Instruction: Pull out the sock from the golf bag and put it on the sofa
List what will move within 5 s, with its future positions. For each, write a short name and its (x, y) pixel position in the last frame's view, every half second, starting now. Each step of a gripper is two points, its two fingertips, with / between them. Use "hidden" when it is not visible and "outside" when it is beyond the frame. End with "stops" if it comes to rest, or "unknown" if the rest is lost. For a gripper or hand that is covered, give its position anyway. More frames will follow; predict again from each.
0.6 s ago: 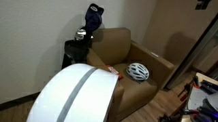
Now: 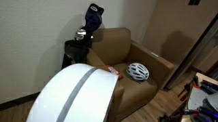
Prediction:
gripper: (196, 5)/(190, 5) outside outside/(146, 1) (141, 4)/(139, 5) (123, 7)/(120, 9) (114, 13)/(111, 16) (109, 13)/(105, 16) (103, 17)/(99, 19) (101, 19)/(96, 22) (100, 20)/(97, 21) (99, 20)/(99, 20)

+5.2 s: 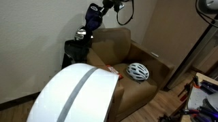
navy golf club sock: (94, 24) (96, 22) (101, 19) (112, 17) (119, 20) (119, 33) (119, 46) (118, 55) (116, 58) (116, 63) (115, 68)
gripper: (100, 19)/(99, 19) (104, 15)/(104, 15) (110, 13)/(110, 13) (123, 8)/(122, 8) (139, 11)/(138, 11) (137, 20)/(137, 21) (127, 35)/(127, 35) (121, 45)/(121, 45) (120, 46)/(120, 47) (119, 55)/(119, 56) (117, 62)/(117, 63)

